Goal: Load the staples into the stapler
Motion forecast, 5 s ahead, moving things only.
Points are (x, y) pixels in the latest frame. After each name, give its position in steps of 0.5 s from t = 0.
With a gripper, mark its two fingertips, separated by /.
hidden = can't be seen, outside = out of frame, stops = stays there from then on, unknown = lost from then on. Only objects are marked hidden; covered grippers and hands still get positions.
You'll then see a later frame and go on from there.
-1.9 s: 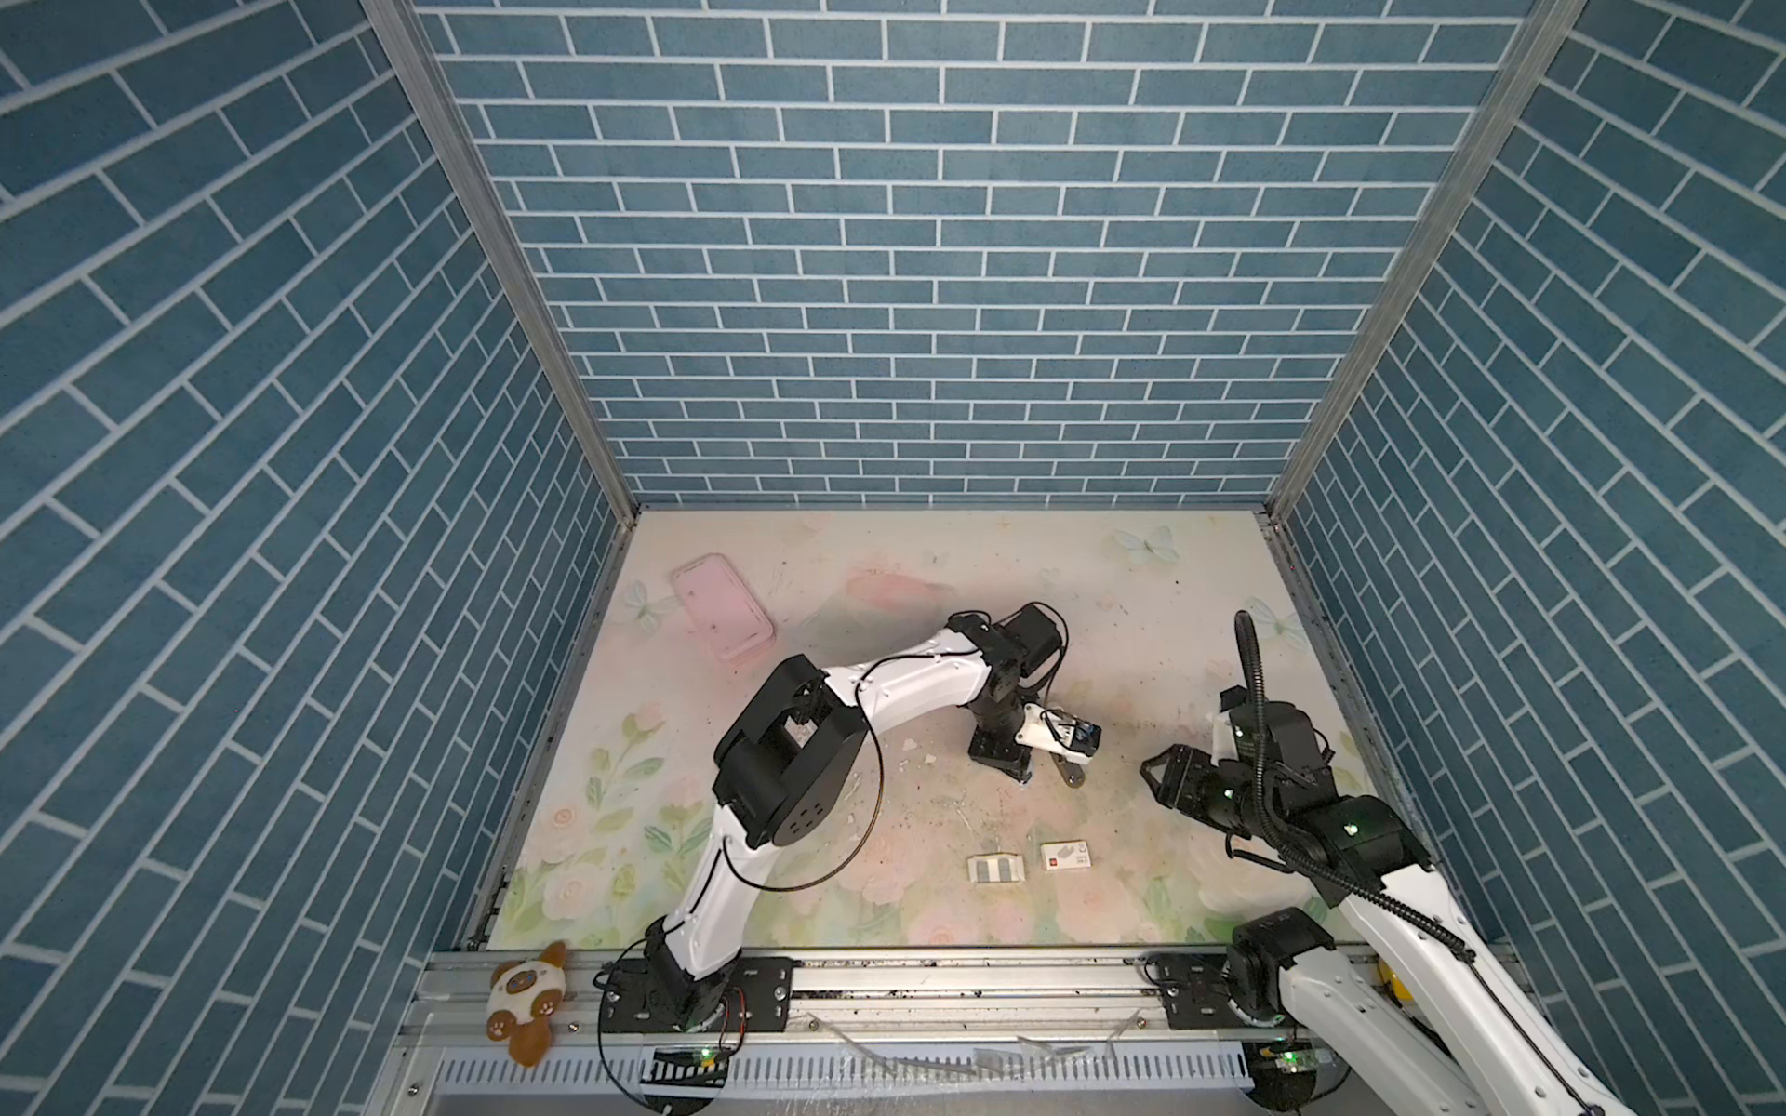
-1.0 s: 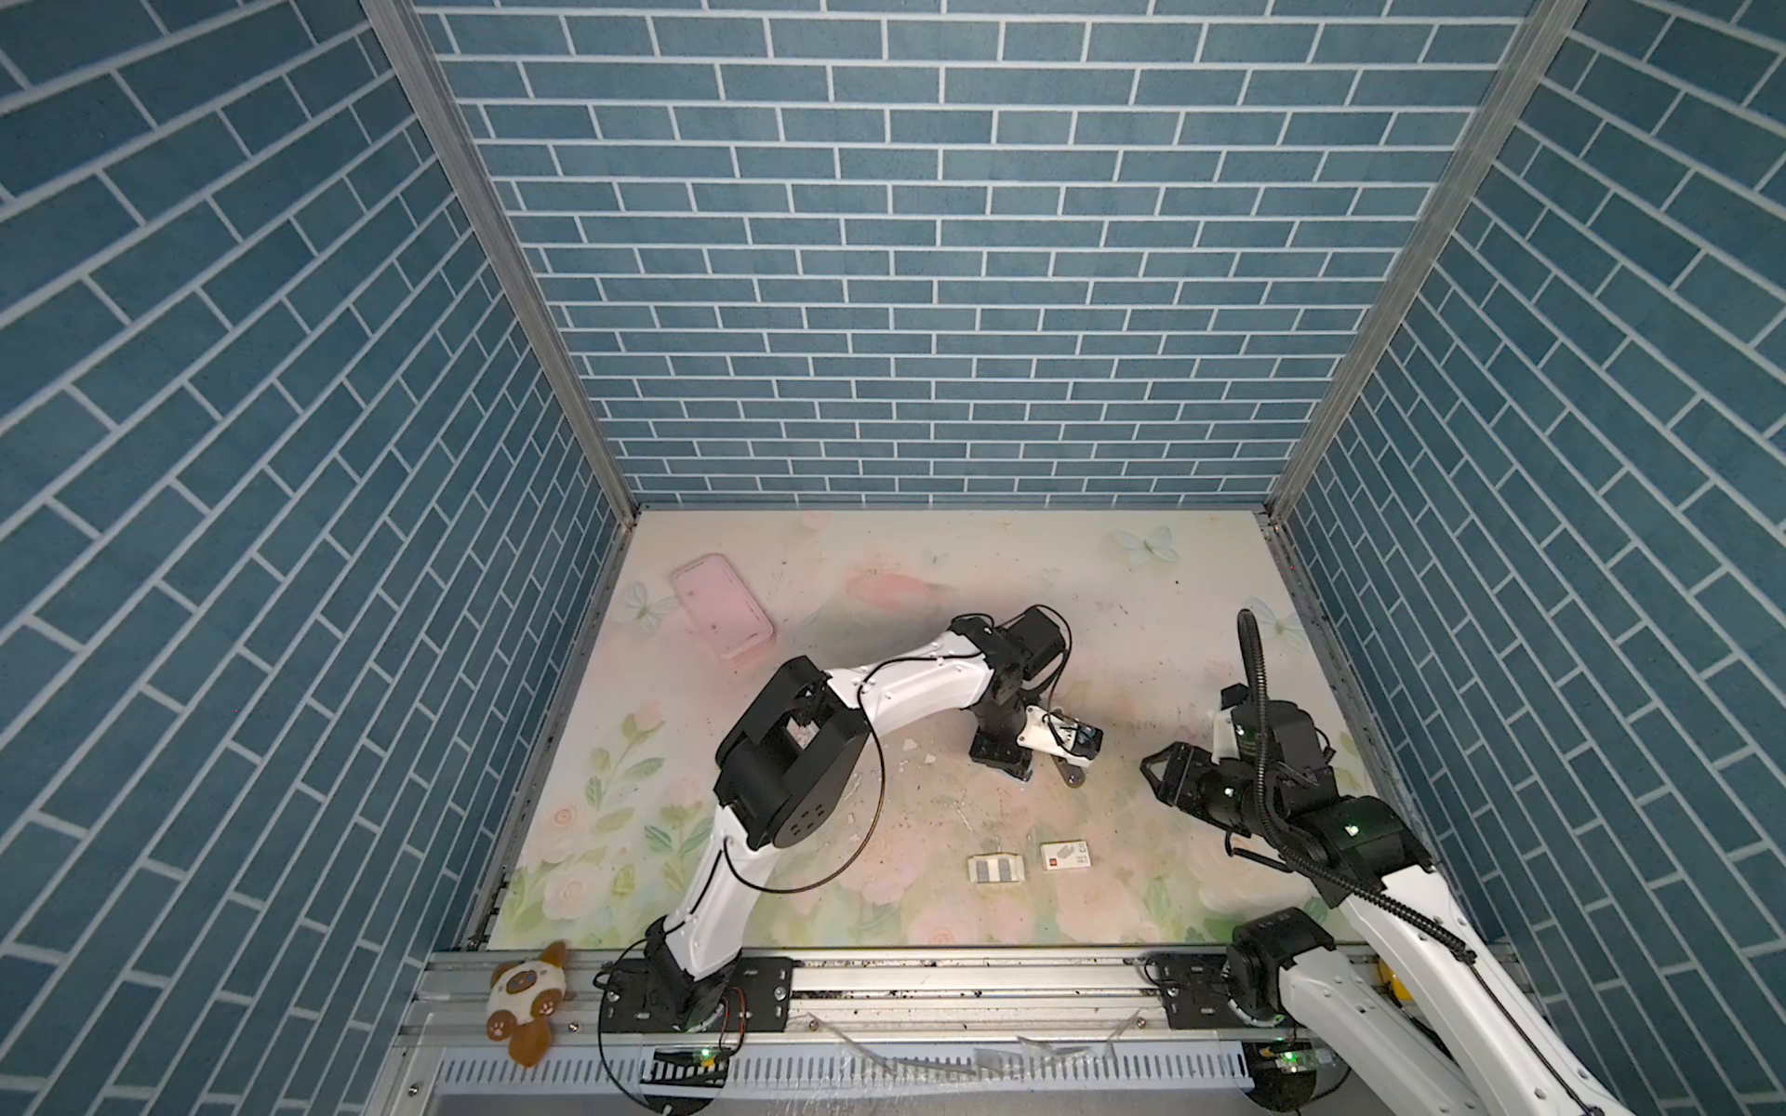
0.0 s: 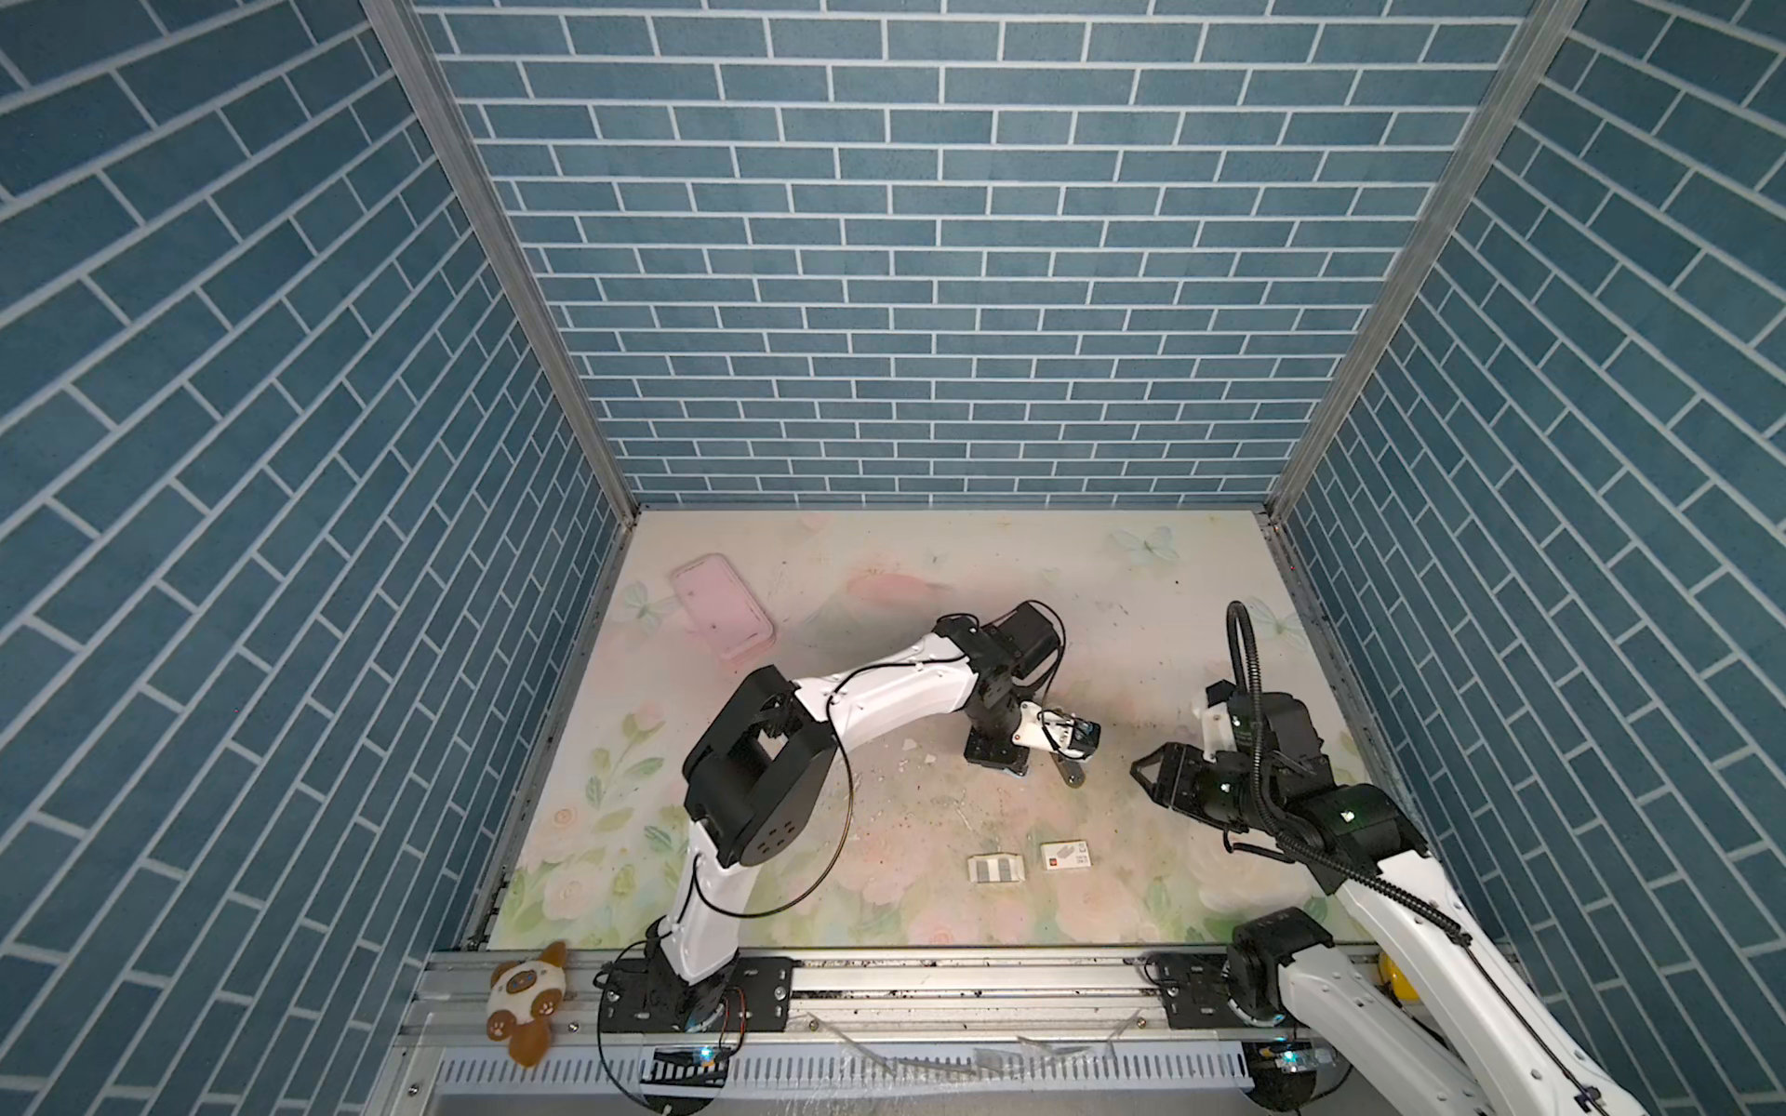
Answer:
robot's left gripper: (1023, 750)/(1019, 768) (1014, 736)/(1011, 756) (999, 743)/(997, 764) (1001, 743)/(1000, 764) (1003, 741)/(1002, 762) (1008, 731)/(1009, 752) (1019, 720)/(1021, 741) (1030, 708)/(1033, 729) (1019, 696)/(1024, 716) (1026, 689)/(1030, 704) (1038, 697)/(1041, 710)
robot's right gripper: (1133, 768)/(1162, 780) (1076, 758)/(1094, 766) (1028, 757)/(1044, 761) (1009, 757)/(1023, 761) (1009, 759)/(1021, 762) (1005, 753)/(1015, 756) (1000, 749)/(1010, 752) (996, 745)/(1007, 748) (1015, 748)/(1034, 752) (1023, 754)/(1041, 751) (1016, 731)/(1031, 725)

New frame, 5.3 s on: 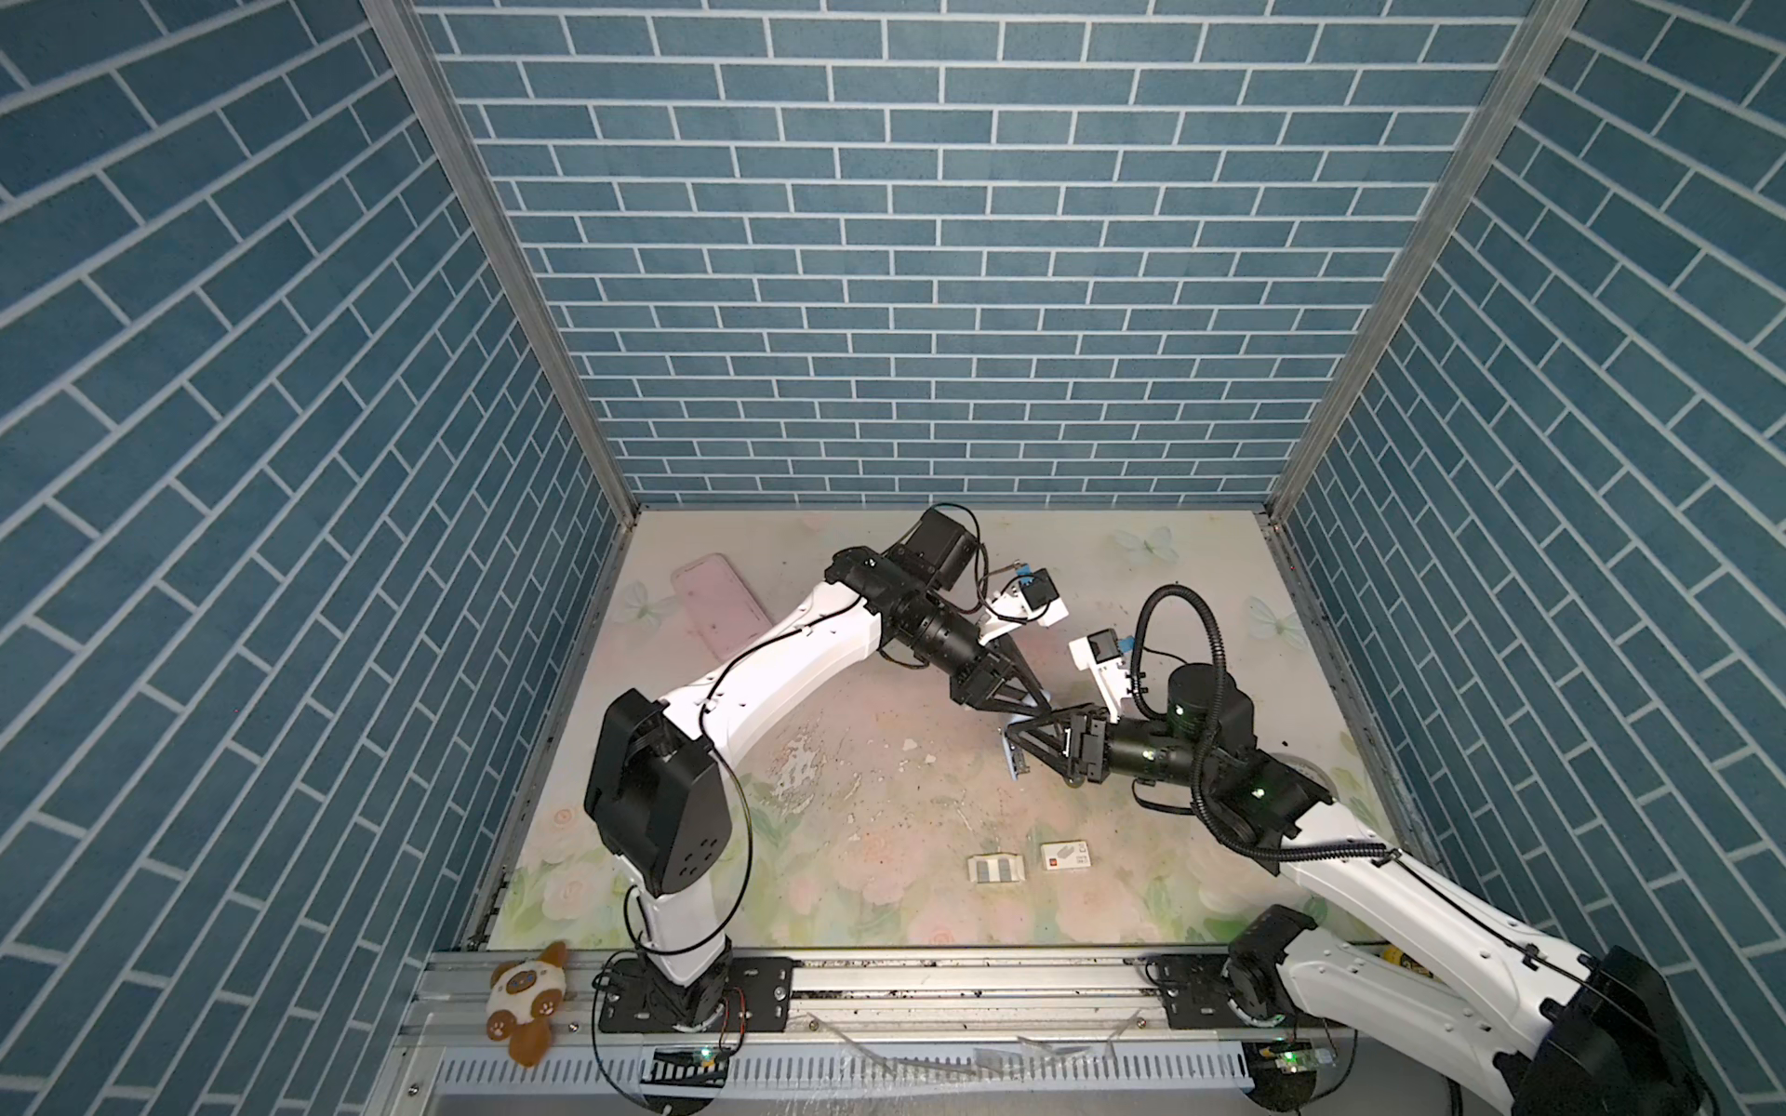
robot's left gripper: (1043, 698)/(1046, 710) (1047, 695)/(1051, 705) (1048, 691)/(1051, 701) (1009, 651)/(1023, 679) (881, 598)/(909, 622) (875, 602)/(902, 627) stops
robot's right gripper: (1008, 731)/(1022, 724) (1002, 723)/(1011, 718) (1004, 720)/(1008, 717) (1011, 731)/(1018, 730) (1017, 745)/(1028, 744) (1008, 763)/(1022, 761) (1006, 763)/(1020, 759) (1006, 772)/(1025, 765) (1003, 772)/(1030, 762) (1017, 776)/(1043, 768) (988, 842)/(1009, 836)

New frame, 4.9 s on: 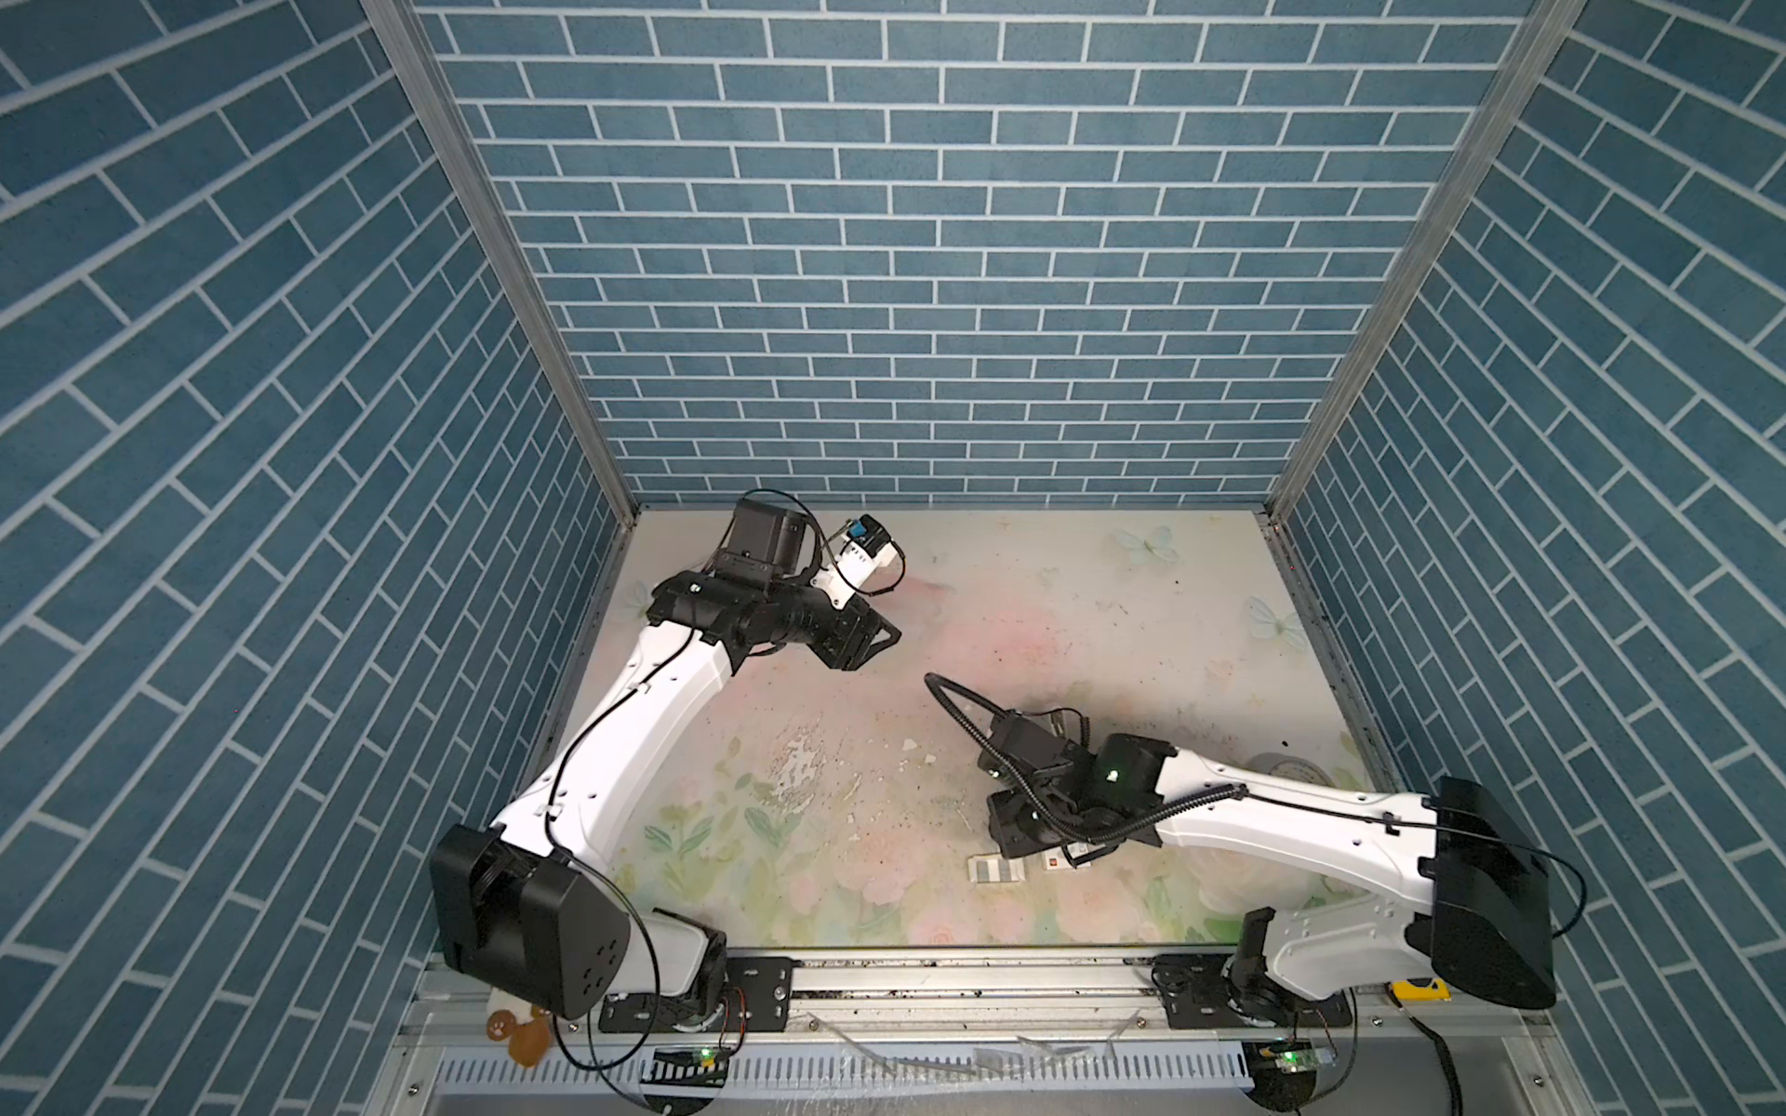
robot's right gripper: (991, 832)/(1013, 826) (981, 858)/(998, 854) (989, 862)/(1005, 860) (993, 868)/(1008, 865) (994, 869)/(1010, 867) (996, 871)/(1012, 869) (993, 870)/(1010, 867) (996, 868)/(1004, 866) (996, 859)/(1004, 857) (994, 854)/(1002, 852) (996, 823)/(1004, 821)

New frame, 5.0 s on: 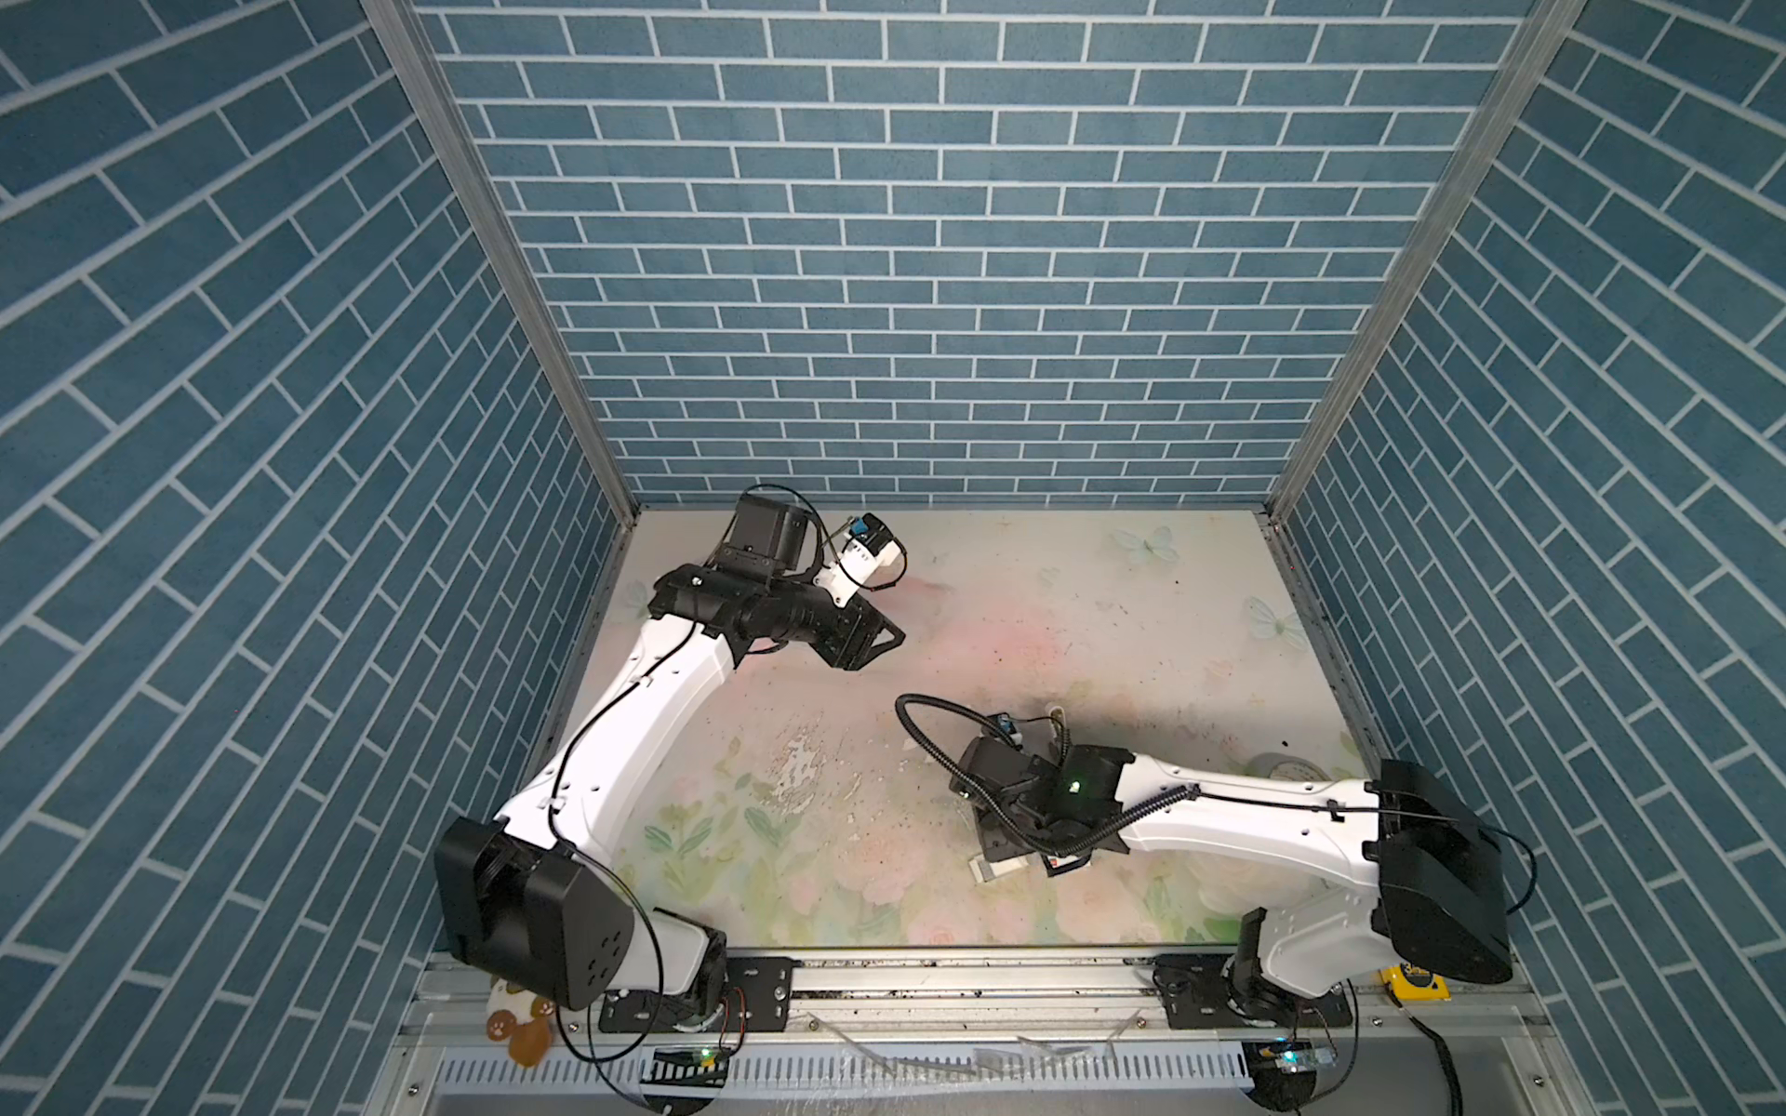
robot's right gripper: (996, 823)/(1004, 821) (1040, 764)/(1048, 762) (1070, 746)/(1078, 744) stops

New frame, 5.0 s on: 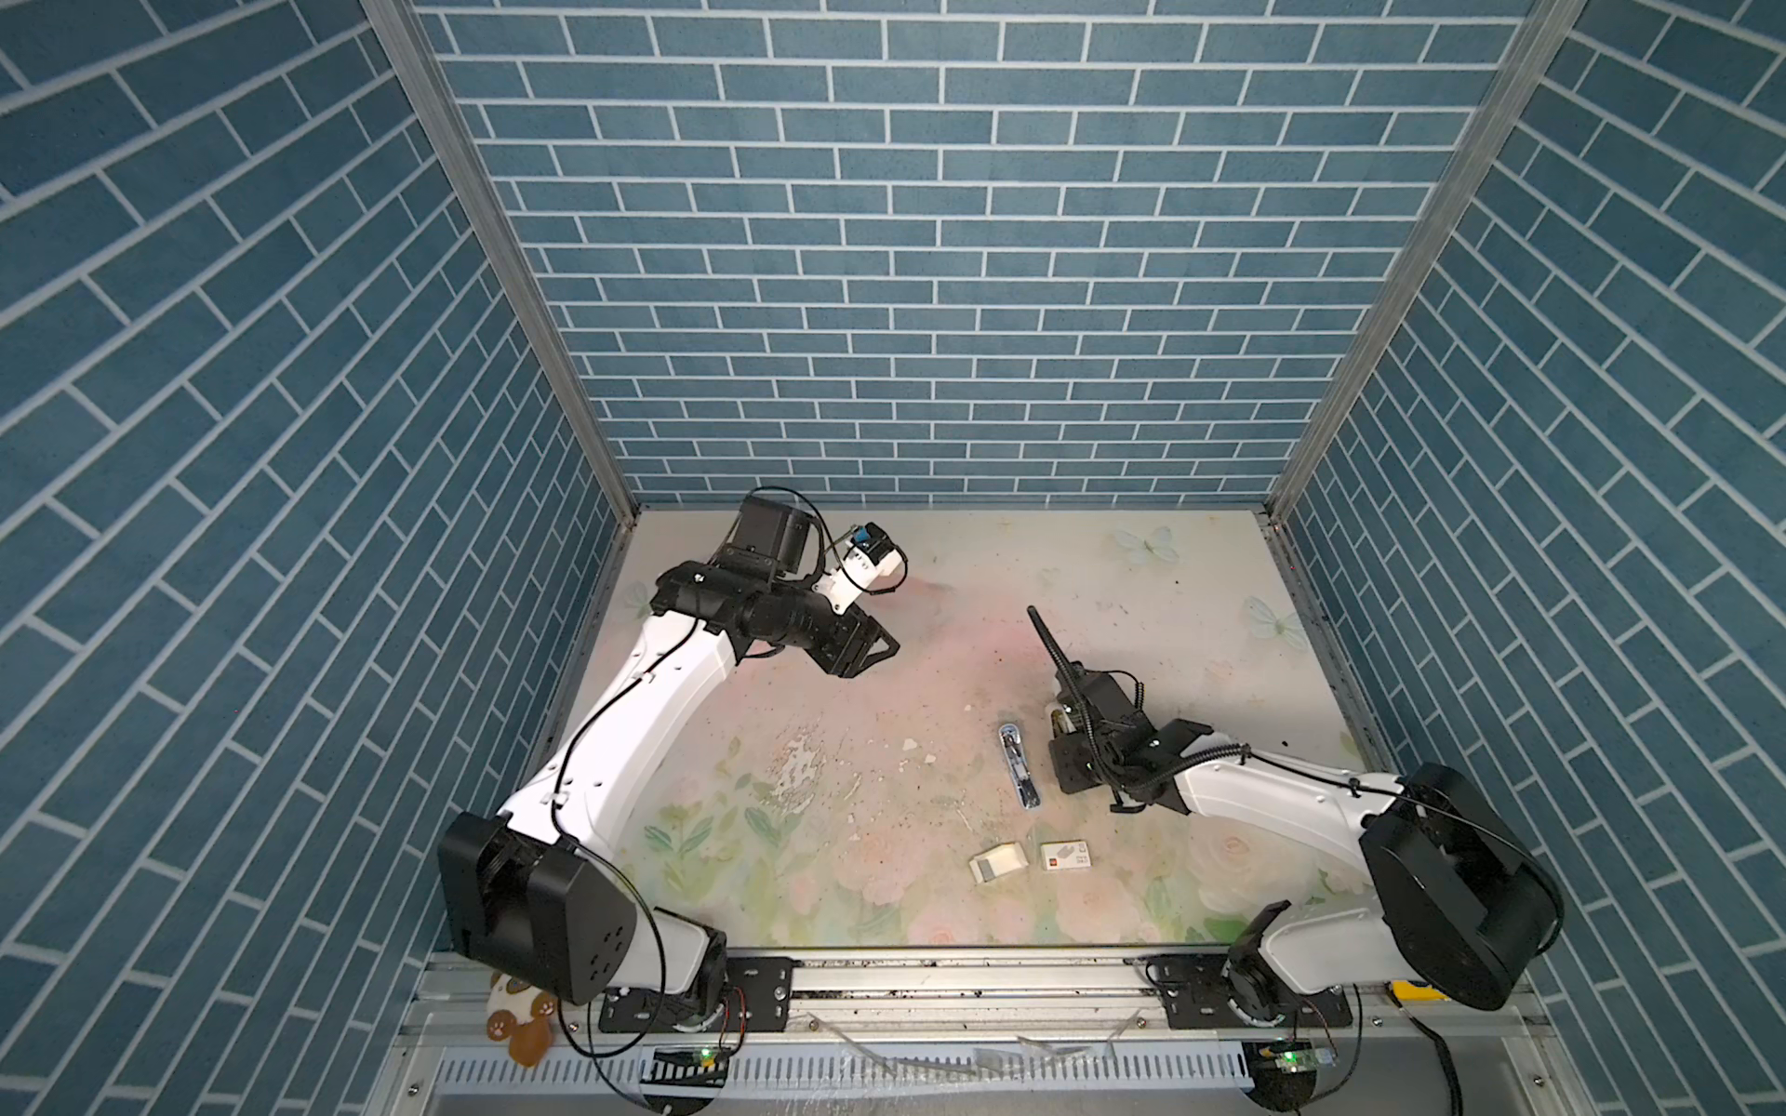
robot's right gripper: (1064, 753)/(1071, 751) (1061, 758)/(1068, 756) (1061, 758)/(1068, 756) (1061, 759)/(1069, 758) (1062, 760)/(1069, 759) (1061, 766)/(1073, 764) (1062, 773)/(1079, 769) (1063, 753)/(1084, 748) (1044, 789)/(1059, 783) (997, 856)/(1011, 850) (993, 860)/(1006, 855)

